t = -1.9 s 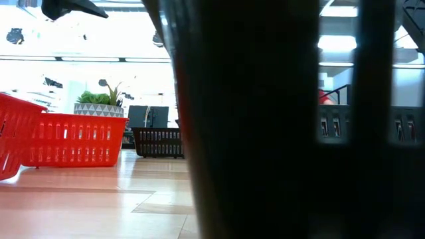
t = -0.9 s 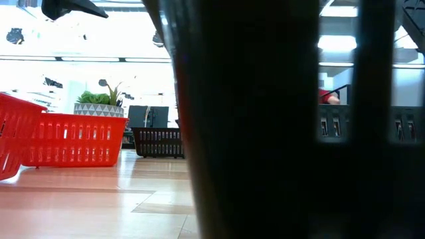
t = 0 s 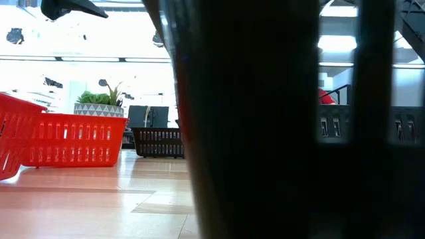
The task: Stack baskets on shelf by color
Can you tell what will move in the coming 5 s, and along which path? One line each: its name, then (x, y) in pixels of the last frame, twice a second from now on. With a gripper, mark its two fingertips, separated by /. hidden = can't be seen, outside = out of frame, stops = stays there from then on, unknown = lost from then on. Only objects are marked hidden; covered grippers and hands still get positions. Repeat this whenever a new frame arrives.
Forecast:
robot's right gripper: (228, 118)/(232, 119) (230, 117)/(231, 117) (227, 116)/(232, 118) (220, 109)/(233, 114) (265, 52)/(275, 59) (317, 20)/(311, 37) (372, 116)/(356, 125) (372, 149)/(360, 152) (330, 134)/(330, 134) (275, 65)/(275, 65) (277, 108)/(278, 108)

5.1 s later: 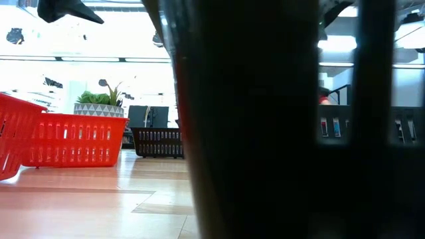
black slotted basket: (161, 143) (161, 143) (161, 143) (161, 143) (167, 143) (180, 143) (194, 143) (202, 141) (196, 116) hidden hidden
robot's right gripper: (277, 113)/(278, 113) (278, 118)/(283, 119) (275, 101)/(286, 104) (229, 65)/(237, 72) (197, 121)/(206, 128) (265, 122)/(274, 125) (252, 94)/(257, 97) (242, 132)/(248, 132) (250, 141)/(250, 141) (257, 58)/(257, 59) (279, 89)/(281, 89)

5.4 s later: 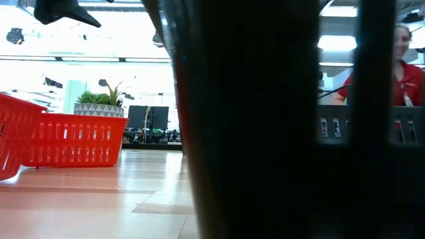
black slotted basket: (332, 119) (332, 119) (332, 119) (332, 119) (332, 119) (331, 121) (321, 117) (280, 69) (260, 72) (259, 93) (260, 100)
robot's left gripper: (101, 26)/(112, 4) (101, 26)/(112, 4) (101, 26)/(112, 4) (99, 27)/(109, 4) (94, 27)/(103, 2) (85, 32)/(92, 8) (84, 36)/(90, 14) (90, 37)/(99, 18) (105, 36)/(119, 16) (108, 38)/(123, 18) (108, 38)/(123, 19)
robot's right gripper: (275, 100)/(277, 100) (275, 103)/(278, 103) (273, 102)/(281, 103) (279, 54)/(286, 63) (377, 31)/(350, 61) (382, 108)/(338, 140) (338, 137)/(337, 139) (270, 42)/(270, 43) (274, 79)/(275, 79) (268, 95)/(270, 96) (269, 102)/(271, 103)

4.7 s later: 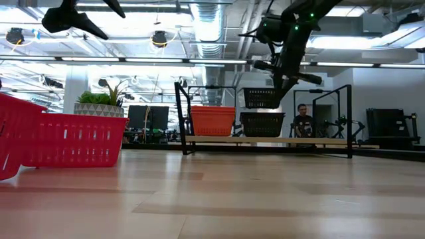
black slotted basket: (260, 98) (259, 102) (260, 107) (263, 111) (263, 112) (264, 116) (265, 119) stops
robot's right gripper: (272, 100)/(274, 100) (269, 105)/(272, 106) (270, 106)/(277, 107) (270, 103)/(280, 105) (238, 84)/(244, 88) (236, 95)/(242, 99) (332, 56)/(339, 60) outside outside outside outside

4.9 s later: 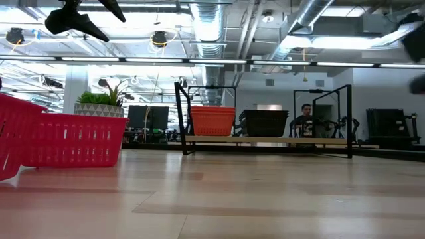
red slotted basket: hidden (313, 44) (293, 65) (293, 94) (300, 93) (301, 107) (302, 115) (303, 118) (305, 122) (306, 126) (306, 126)
robot's right gripper: outside (304, 52)/(304, 53) (299, 74)/(299, 74) (303, 98)/(303, 98) (310, 93)/(311, 93) (313, 106)/(314, 106) (312, 114)/(313, 114) (311, 114)/(313, 114) (309, 114)/(316, 114) (301, 81)/(309, 83) (252, 31)/(258, 38)

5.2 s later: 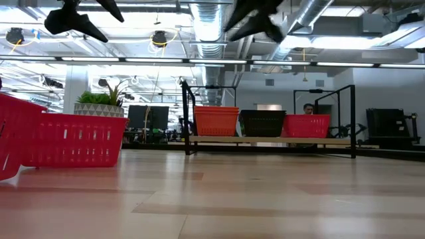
red slotted basket: (70, 140) (73, 139) (75, 138) (107, 119) (183, 73) (251, 57) (287, 81) (292, 95) (297, 101) (301, 107) (304, 110)
robot's left gripper: (108, 41)/(122, 23) (105, 41)/(117, 21) (101, 43)/(114, 25) (101, 43)/(114, 25) (101, 44)/(113, 26) (103, 44)/(117, 28) stops
robot's right gripper: (222, 30)/(229, 40) (163, 77)/(179, 92) (112, 108)/(133, 121) (126, 142)/(142, 148) (171, 88)/(171, 88) (279, 48)/(279, 48) (300, 84)/(301, 84) (306, 93)/(306, 93) (315, 103)/(315, 103) (314, 106)/(314, 106) (311, 106)/(315, 106)

